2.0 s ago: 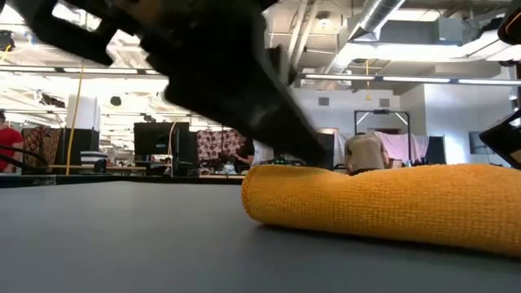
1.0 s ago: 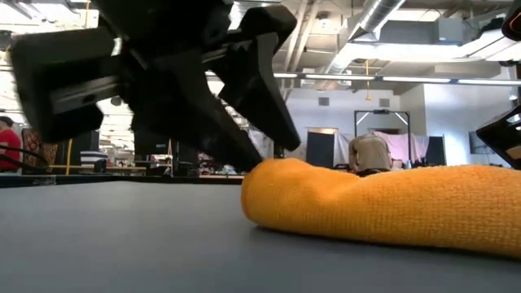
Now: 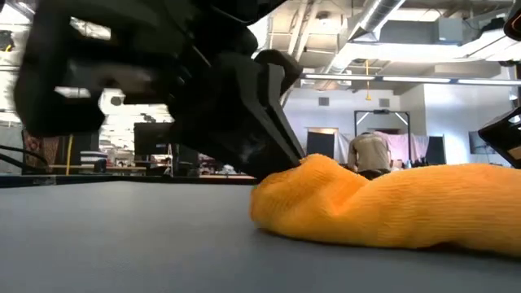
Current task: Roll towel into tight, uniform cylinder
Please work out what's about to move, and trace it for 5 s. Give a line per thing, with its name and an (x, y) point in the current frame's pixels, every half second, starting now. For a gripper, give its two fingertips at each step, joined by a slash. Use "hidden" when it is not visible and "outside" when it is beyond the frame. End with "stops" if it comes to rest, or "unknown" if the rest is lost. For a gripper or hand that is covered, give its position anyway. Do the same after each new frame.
orange towel: (397, 205) (386, 207) (365, 208) (335, 208) (308, 207) (305, 206) (304, 205) (304, 205) (309, 208) (305, 208) (292, 212)
left gripper: (293, 186)/(308, 177) (282, 189)/(291, 181) (249, 195)/(262, 187) (138, 124)/(169, 153) (332, 72)/(326, 68) (339, 105)/(330, 102) (316, 154)/(311, 151) (282, 230)/(297, 188) (282, 239)/(285, 210) (285, 239)/(283, 212) (282, 248)/(278, 218)
right gripper: outside outside (519, 213)/(519, 208) (513, 215)/(503, 208) (482, 216)/(472, 210) (476, 216)/(466, 210) (471, 216)/(462, 210) (471, 216)/(461, 210) (472, 216)/(462, 210) (465, 208)/(455, 203) (461, 203)/(451, 199)

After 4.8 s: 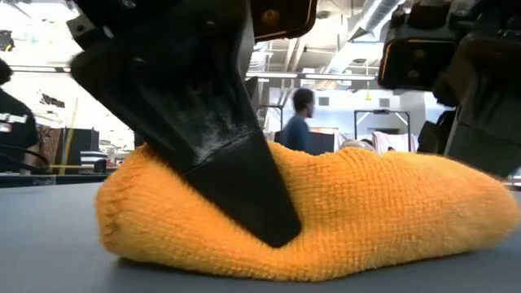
orange towel: (303, 208) (277, 216) (269, 217) (265, 218) (249, 216) (232, 214) (216, 212) (249, 203) (257, 212) (266, 218) (271, 217)
left gripper: (287, 239)/(282, 213) (275, 260)/(272, 226) (281, 264)/(275, 228) (280, 264)/(275, 228) (192, 233)/(192, 206) (103, 202)/(108, 184) (15, 171)/(24, 163) (159, 101)/(163, 101) (246, 161)/(254, 153) (240, 213)/(257, 202) (243, 215)/(258, 204)
right gripper: (461, 203)/(451, 199) outside (519, 135)/(481, 112) (519, 199)/(428, 148) (484, 206)/(418, 168) (446, 213)/(408, 188) (409, 220)/(397, 208) (426, 223)/(413, 212) (422, 222)/(409, 211) (443, 200)/(416, 184) (478, 165)/(427, 140)

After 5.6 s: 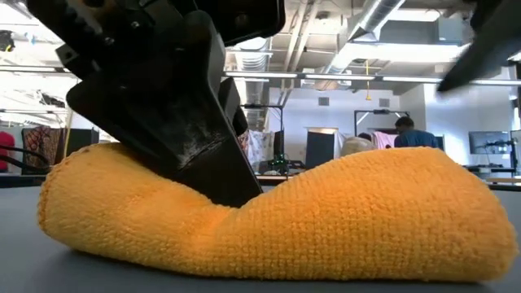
orange towel: (278, 216) (275, 216) (252, 220) (216, 223) (200, 216) (185, 210) (169, 203) (183, 199) (197, 195) (170, 196) (145, 199)
left gripper: (247, 218)/(260, 207) (247, 218)/(260, 207) (241, 213)/(254, 203) (200, 213)/(217, 203) (187, 211)/(207, 201) (174, 208)/(198, 198) (161, 205)/(189, 195) (173, 201)/(198, 192) (185, 196)/(207, 189) (175, 195)/(198, 188) (166, 195)/(189, 187)
right gripper: (519, 122)/(441, 88) (506, 239)/(418, 156) (456, 243)/(425, 212) (422, 228)/(391, 207) (385, 216)/(360, 199) (348, 205)/(330, 192) (311, 194)/(300, 184) (309, 194)/(299, 184) (308, 194)/(298, 184) (311, 151)/(303, 143) (316, 144)/(302, 131)

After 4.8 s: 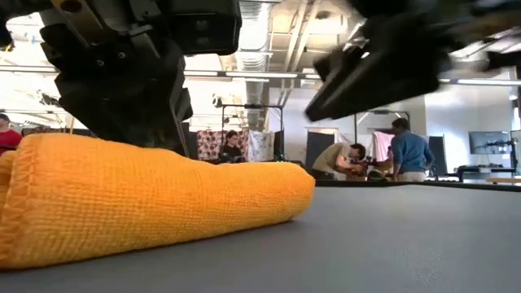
orange towel: (148, 199) (141, 199) (133, 199) (128, 199) (124, 198) (115, 188) (106, 177) stops
left gripper: (166, 195)/(190, 187) (165, 195)/(188, 187) (163, 195)/(186, 187) (162, 195)/(184, 187) (161, 196)/(184, 188) (157, 197)/(185, 189) (152, 191)/(181, 186) (181, 151)/(182, 165) (210, 112)/(183, 144) (243, 106)/(199, 133) outside
right gripper: (313, 119)/(307, 112) (322, 181)/(295, 158) (302, 196)/(272, 172) (287, 196)/(271, 178) (277, 193)/(267, 180) (260, 181)/(252, 173) (245, 189)/(237, 179) (243, 190)/(234, 179) (240, 190)/(231, 179) stops

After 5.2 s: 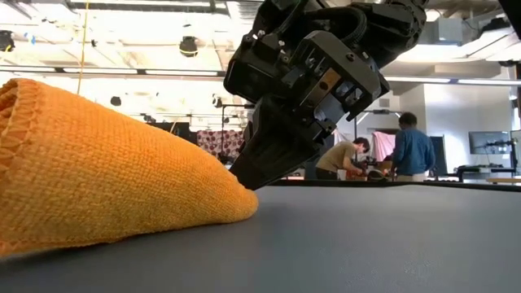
orange towel: (106, 174) (106, 174) (105, 176) (102, 184) (68, 139) (35, 94) hidden hidden (8, 173) (14, 171) (24, 172)
left gripper: outside (163, 111)/(150, 129) (213, 143)/(177, 161) (169, 233)/(148, 215) (92, 173)/(81, 160) (15, 114)/(13, 105) (0, 126)/(0, 120) (0, 159)/(0, 155) (0, 185)/(0, 178) (0, 175)/(0, 170) (0, 159)/(0, 155)
right gripper: (239, 190)/(230, 179) (239, 190)/(230, 179) (238, 191)/(228, 179) (230, 192)/(220, 181) (271, 160)/(263, 151) (312, 128)/(306, 121) (319, 118)/(313, 111) (316, 112)/(311, 105) (312, 108)/(306, 100) stops

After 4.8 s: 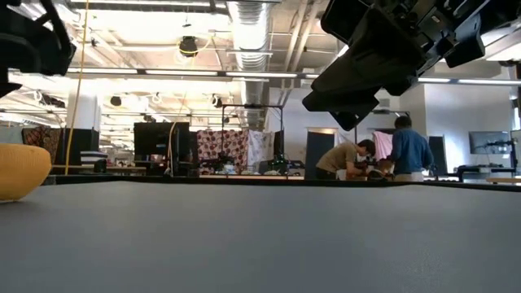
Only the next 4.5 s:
orange towel: (20, 172) (29, 172) (33, 174) (33, 174) (33, 173) (33, 173) (35, 174) stops
left gripper: (0, 163)/(0, 159) (0, 156)/(0, 153) (0, 160)/(0, 156) (0, 151)/(0, 148) (0, 141)/(3, 139) (0, 133)/(5, 132) outside outside (173, 32)/(169, 30) (230, 48)/(226, 45)
right gripper: (309, 110)/(303, 102) (297, 97)/(293, 89) (206, 65)/(211, 54) (72, 123)/(76, 118) (59, 150)/(63, 146) (51, 174)/(56, 170) (74, 169)/(74, 164) (149, 105)/(145, 99) (265, 18)/(264, 12) (310, 19)/(307, 13)

